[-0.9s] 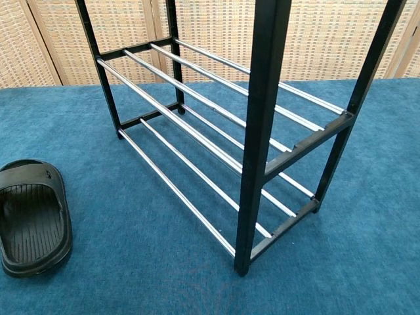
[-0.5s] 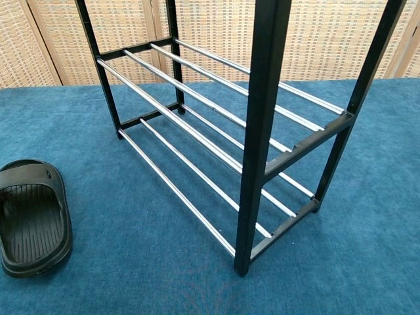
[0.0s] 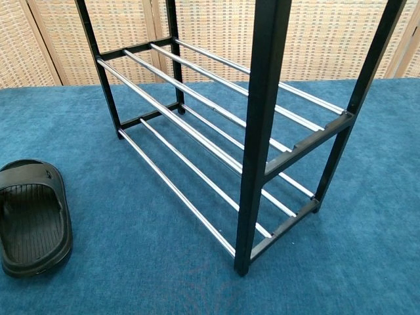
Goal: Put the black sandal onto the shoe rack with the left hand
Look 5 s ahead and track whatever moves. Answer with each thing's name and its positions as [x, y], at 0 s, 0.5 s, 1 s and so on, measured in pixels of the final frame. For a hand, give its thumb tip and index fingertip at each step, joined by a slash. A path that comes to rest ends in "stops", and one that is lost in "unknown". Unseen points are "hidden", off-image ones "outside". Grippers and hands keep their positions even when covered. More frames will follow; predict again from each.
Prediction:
black sandal: [33, 217] [33, 217] [33, 217] [16, 222] [35, 228] [49, 232] stops
left robot hand: outside outside [0, 169]/[3, 150] [9, 166]/[46, 148] [60, 169]/[101, 152] [85, 172]/[132, 156] [24, 192]/[71, 151] [0, 234]/[28, 177] [0, 258]/[15, 197] [4, 264]/[19, 196] [22, 270]/[34, 191]

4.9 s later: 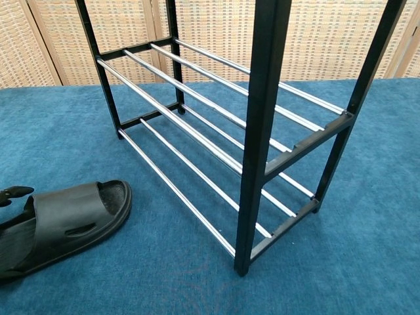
black sandal: [47, 230] [48, 221] [45, 192] [58, 156] [95, 136] [133, 126] [149, 122] [156, 132] [159, 137] stops
left robot hand: [21, 274]/[33, 190] [24, 258]/[36, 194] [19, 227]/[29, 171] [37, 186]/[48, 134] [80, 160]/[88, 115] [120, 145]/[123, 108] [137, 140]/[139, 105] [136, 141]/[140, 104] [126, 142]/[132, 103] [81, 150]/[97, 100] [41, 156]/[65, 96]

